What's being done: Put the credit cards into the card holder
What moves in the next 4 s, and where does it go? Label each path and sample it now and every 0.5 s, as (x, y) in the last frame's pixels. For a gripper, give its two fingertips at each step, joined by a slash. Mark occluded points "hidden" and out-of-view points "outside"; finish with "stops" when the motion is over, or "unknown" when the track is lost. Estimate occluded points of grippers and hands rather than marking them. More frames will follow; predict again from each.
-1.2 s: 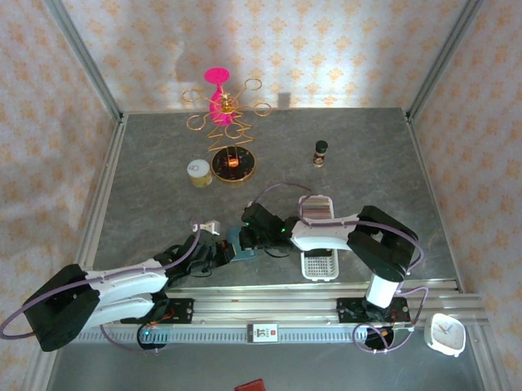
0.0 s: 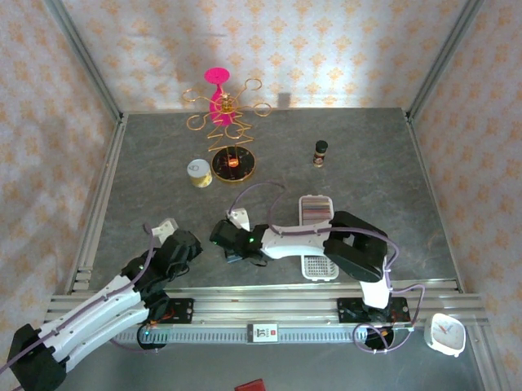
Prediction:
robot's left gripper: (194, 239)/(194, 239) (185, 226)/(186, 226) (188, 225)/(188, 225) (178, 211)/(179, 210) (157, 204)/(183, 187) (148, 193)/(178, 180) (126, 207)/(154, 191) (133, 193)/(161, 181) (139, 187)/(168, 178)
robot's right gripper: (238, 242)/(238, 242) (236, 245)/(239, 244) (227, 244)/(238, 242) (222, 244)/(239, 242) (246, 215)/(267, 214) (329, 170)/(360, 176) (357, 178)/(387, 187) (354, 183)/(383, 190) (357, 177)/(384, 185)

